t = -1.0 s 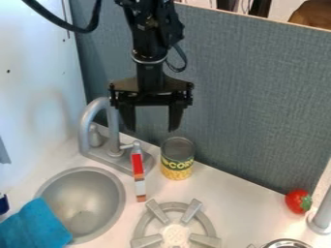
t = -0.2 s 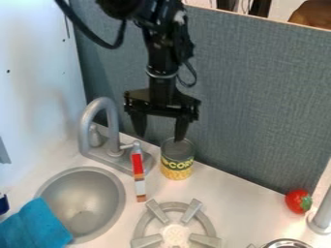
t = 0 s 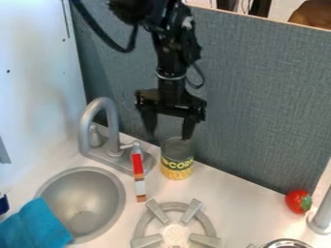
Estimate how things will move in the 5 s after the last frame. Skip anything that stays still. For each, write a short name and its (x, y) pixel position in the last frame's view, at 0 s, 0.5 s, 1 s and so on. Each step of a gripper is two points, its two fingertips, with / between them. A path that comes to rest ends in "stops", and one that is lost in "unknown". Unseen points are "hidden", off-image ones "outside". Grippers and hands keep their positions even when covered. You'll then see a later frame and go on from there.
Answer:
yellow and green corn can: (177, 158) (177, 158) (177, 158) (177, 158) (177, 158) (177, 158) (187, 163) (198, 167) (206, 174) (215, 186) (224, 189)
black robot gripper: (152, 135)/(185, 140) (163, 134)/(192, 141) (165, 136)/(193, 143) (156, 137)/(183, 145) (146, 138)/(173, 146) (147, 147)/(173, 155) (164, 154)/(189, 163) (179, 159)/(205, 170) (185, 166)/(211, 177) (193, 175)/(219, 185) (202, 174)/(229, 185)

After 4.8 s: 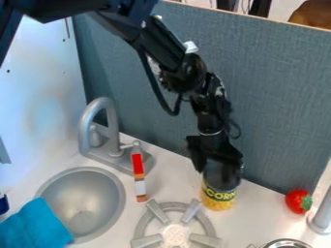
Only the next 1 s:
yellow and green corn can: (220, 187) (229, 192) (238, 197)
black robot gripper: (200, 172)/(226, 184) (207, 175)/(233, 187) (214, 178)/(241, 190)

